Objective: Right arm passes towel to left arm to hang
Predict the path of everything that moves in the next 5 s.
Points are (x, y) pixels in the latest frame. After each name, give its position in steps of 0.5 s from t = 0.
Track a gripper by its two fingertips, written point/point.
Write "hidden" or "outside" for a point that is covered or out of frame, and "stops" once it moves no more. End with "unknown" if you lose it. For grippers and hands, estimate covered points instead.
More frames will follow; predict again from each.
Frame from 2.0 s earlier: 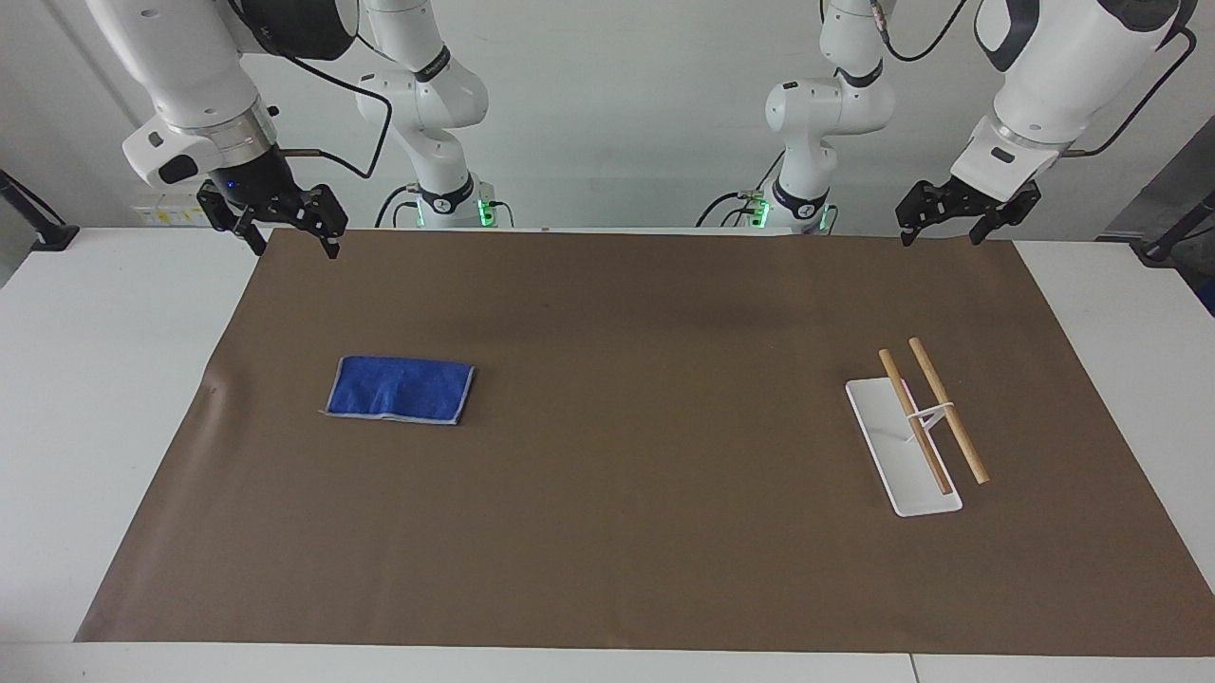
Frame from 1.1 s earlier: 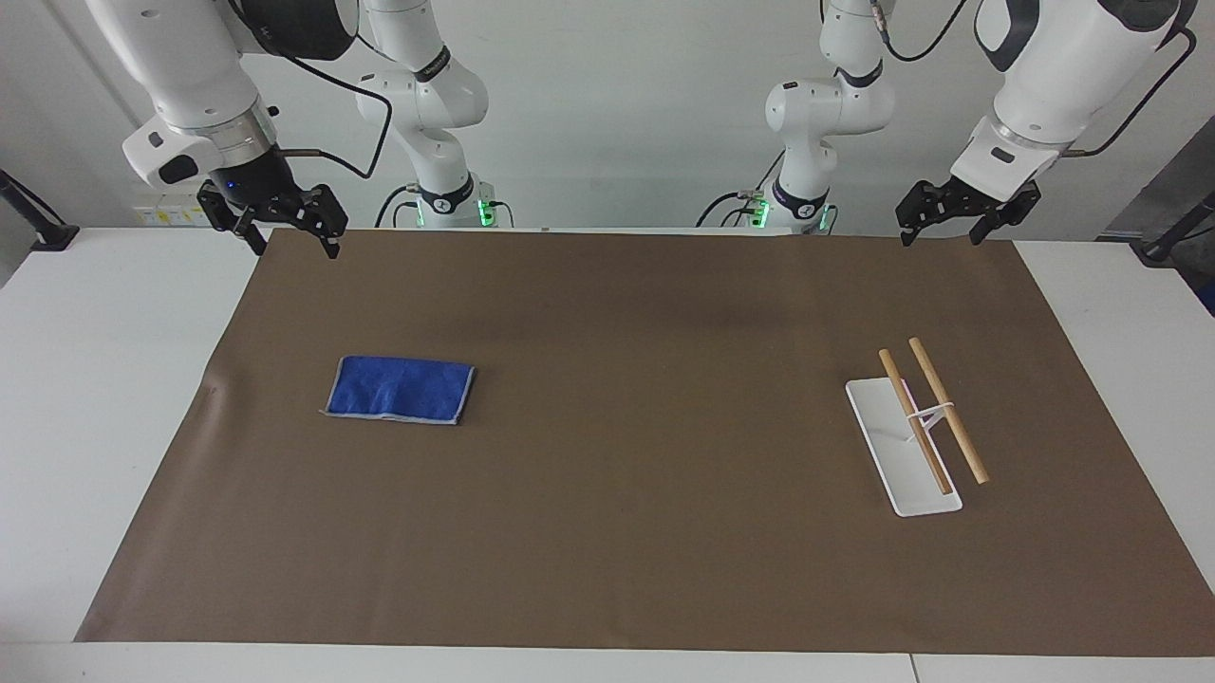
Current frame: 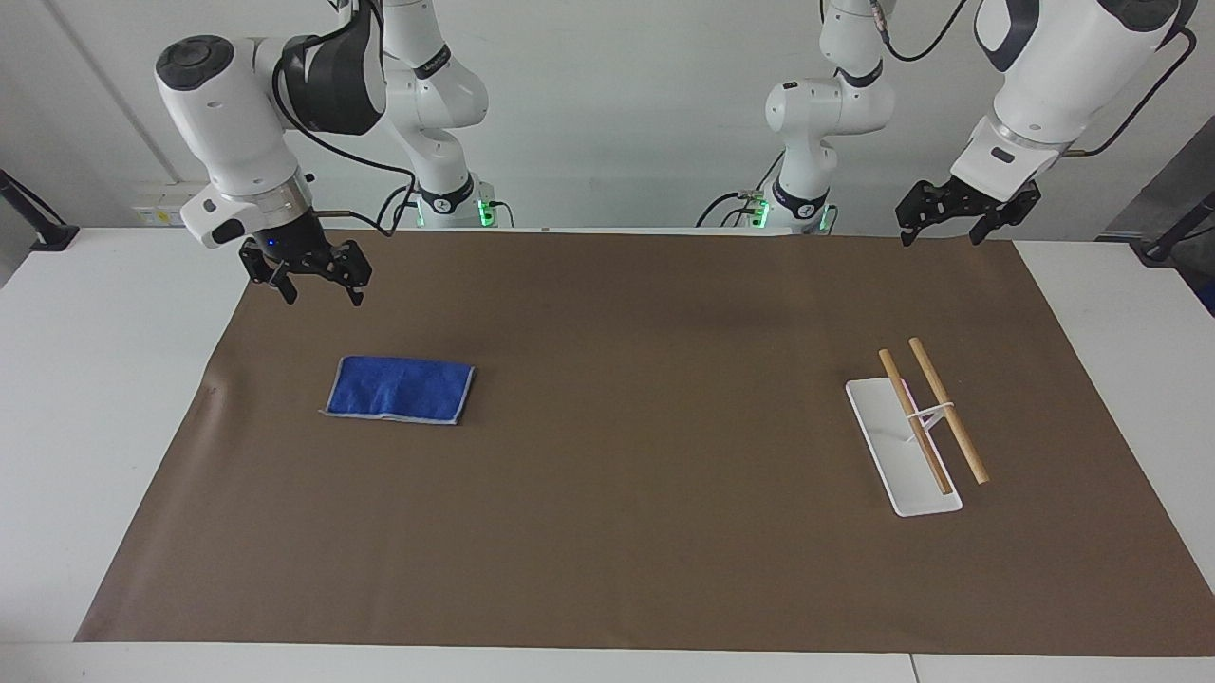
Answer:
blue towel: (399, 389) (399, 389) (400, 389) (407, 391) (419, 395) (450, 398) (502, 393) (562, 379) (618, 362) (662, 342) (683, 330)
robot's left gripper: (910, 240)/(974, 238) (910, 240)/(974, 238) (910, 240)/(974, 238) (910, 240)/(974, 238) (910, 240)/(974, 238) (910, 240)/(974, 238) (910, 240)/(974, 238) (906, 244)/(971, 242) (871, 283)/(918, 270) (807, 335)/(815, 314) (778, 348)/(764, 329)
robot's right gripper: (295, 299)/(356, 301) (339, 386)/(392, 388) (360, 393)/(408, 396) (379, 396)/(405, 398) (397, 397)/(399, 397) (428, 393)/(430, 393) (486, 389)/(487, 389) (544, 382)/(544, 382) (597, 365)/(597, 365) (649, 341)/(648, 341) (658, 334)/(657, 336)

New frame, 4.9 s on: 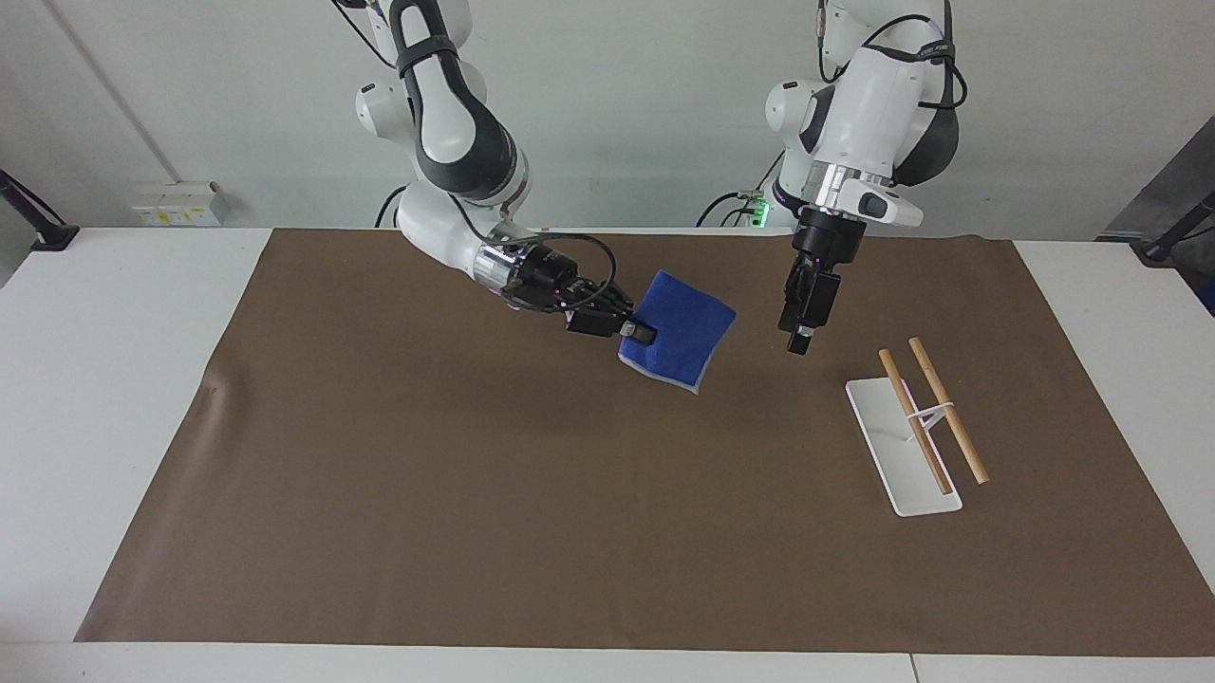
blue towel: (680, 330) (692, 330) (693, 334) (756, 371) (819, 407) (892, 426) (957, 426) (942, 433) (938, 434) (928, 439) (926, 440)
robot's left gripper: (797, 351)/(786, 331) (746, 337)/(729, 321) (739, 344)/(736, 340) (776, 359)/(776, 358) (835, 407)/(835, 406) (956, 424)/(955, 424) (1053, 414)/(1052, 414) (1005, 413)/(1005, 412) (1012, 417)/(1003, 406) (1056, 419)/(1037, 385) (1023, 372)/(1031, 336)
robot's right gripper: (654, 336)/(653, 337) (670, 336)/(669, 337) (671, 339)/(670, 341) (670, 344)/(665, 350) (606, 384)/(616, 393) (490, 425)/(538, 428) (379, 371)/(439, 380) (328, 281)/(390, 293) (290, 244)/(353, 256) (302, 244)/(365, 256) (315, 257)/(375, 266)

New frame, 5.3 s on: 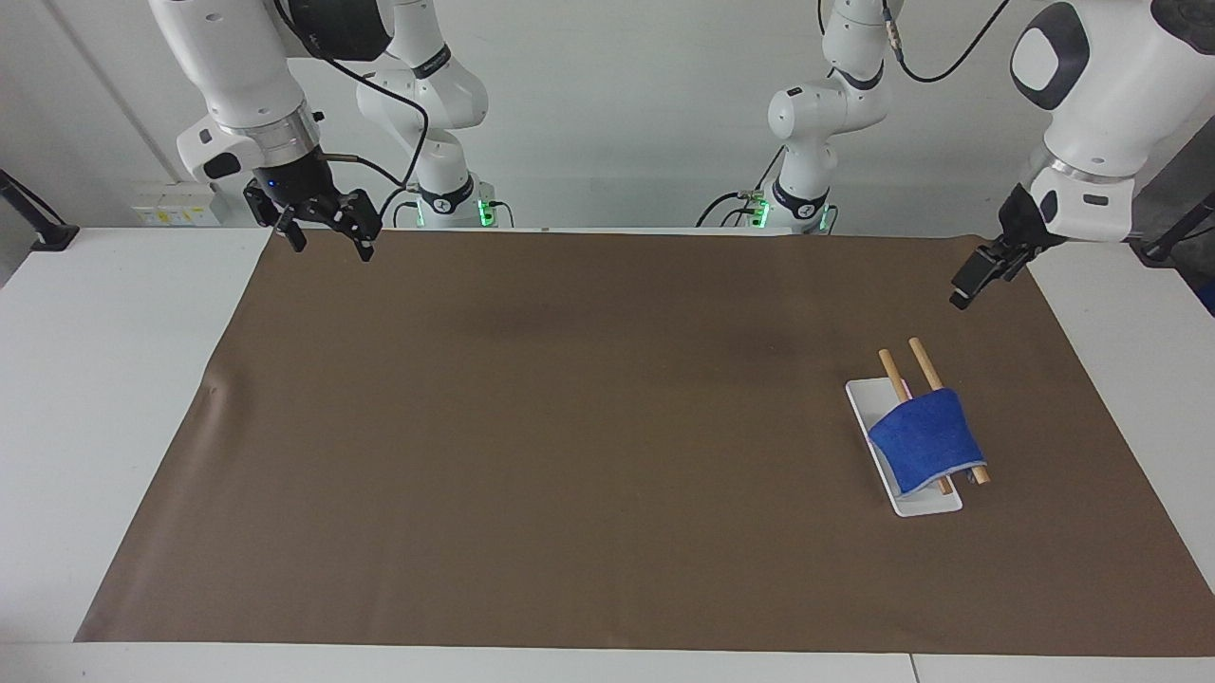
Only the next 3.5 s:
robot's left gripper: (962, 302)/(1006, 275) (955, 249)/(1013, 230) (954, 243)/(1016, 229) (941, 243)/(1002, 234) (934, 239)/(996, 231) stops
robot's right gripper: (302, 246)/(365, 255) (288, 239)/(351, 249) (272, 237)/(334, 249) (274, 237)/(336, 249) (275, 237)/(337, 249) (280, 237)/(342, 248) stops

